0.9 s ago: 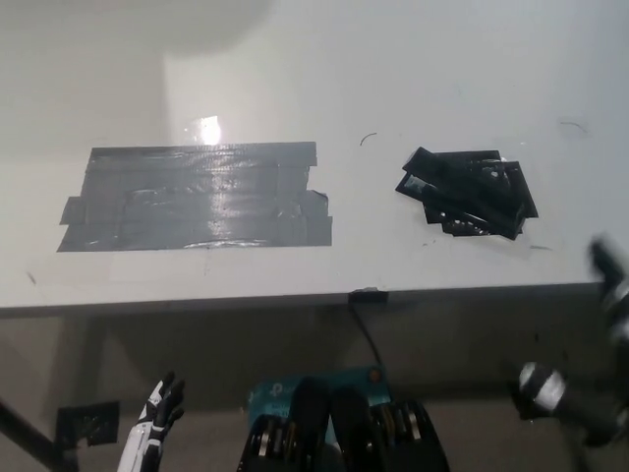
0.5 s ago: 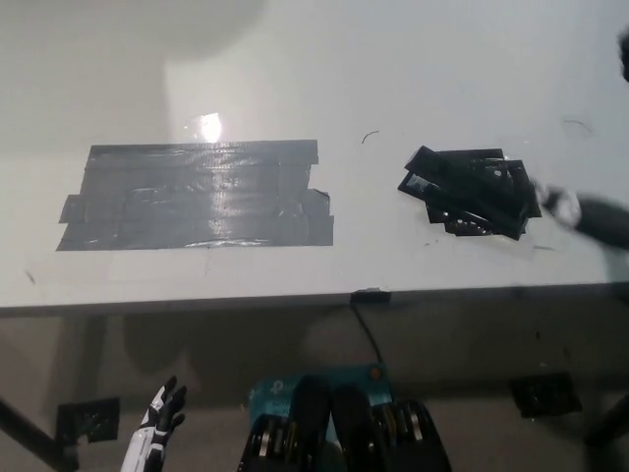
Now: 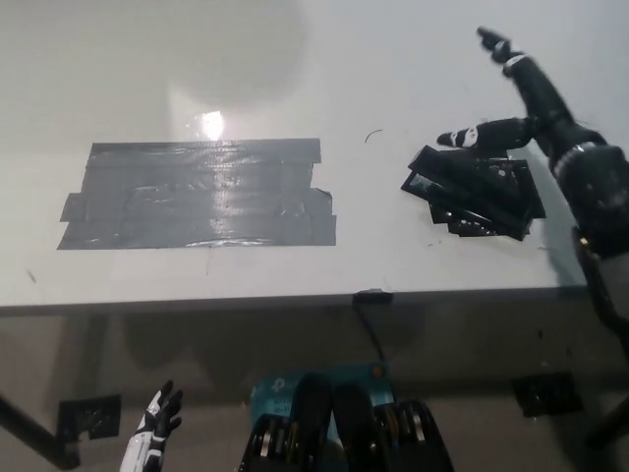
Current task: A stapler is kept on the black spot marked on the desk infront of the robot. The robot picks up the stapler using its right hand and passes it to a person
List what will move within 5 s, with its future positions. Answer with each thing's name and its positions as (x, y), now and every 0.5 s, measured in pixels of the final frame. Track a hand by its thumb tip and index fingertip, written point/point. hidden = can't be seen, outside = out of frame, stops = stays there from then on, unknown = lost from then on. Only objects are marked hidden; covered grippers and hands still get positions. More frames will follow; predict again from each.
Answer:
black stapler: (466, 193) (466, 193) (466, 193) (466, 193) (468, 190) (470, 181) (453, 165) (420, 129) (372, 55) (348, 56) (338, 40)
left robot hand: (165, 409)/(171, 382) (161, 414)/(165, 386) (161, 415)/(165, 387) (161, 415)/(165, 387) (160, 415)/(165, 385) (160, 421)/(167, 388) (161, 424)/(168, 390) (160, 423)/(167, 389) (156, 418)/(164, 383) (158, 411)/(166, 376) (159, 402)/(168, 366)
right robot hand: (438, 140)/(479, 29) (429, 184)/(448, 99) (427, 210)/(447, 124) (435, 210)/(453, 146) (437, 201)/(461, 152) (440, 178)/(475, 143) (423, 145)/(458, 126) (391, 91)/(423, 87) (353, 6)/(380, 2) (303, 20)/(350, 11) (286, 30)/(345, 6)
human hand: outside outside outside outside outside outside outside outside (390, 44)/(373, 103) (378, 59)/(368, 125) (373, 34)/(372, 98)

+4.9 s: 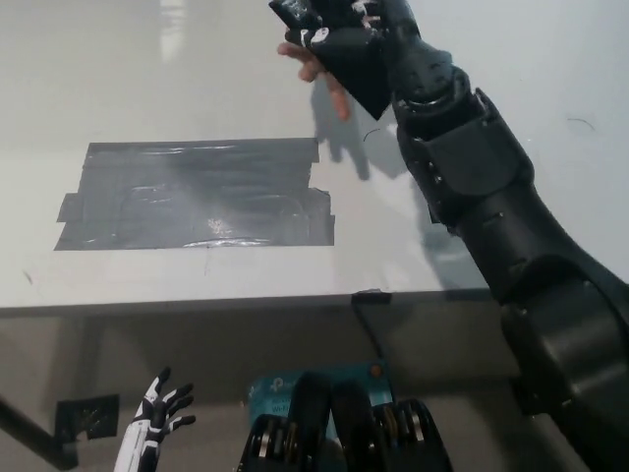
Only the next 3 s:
black stapler: (338, 45) (337, 20) (301, 24) hidden hidden hidden hidden
left robot hand: (159, 404)/(168, 368) (157, 394)/(167, 357) (160, 390)/(170, 353) (162, 389)/(172, 353) (167, 380)/(178, 346) (174, 356)/(185, 324) (177, 347)/(185, 317)
right robot hand: (286, 36)/(346, 8) (288, 2)/(341, 0) (315, 19)/(370, 0) (346, 62)/(398, 0) (450, 217)/(481, 103) (487, 327)/(527, 204) (461, 438)/(511, 326)
human hand: (375, 39)/(371, 106) (366, 12)/(376, 67) (329, 5)/(361, 64) outside outside outside outside

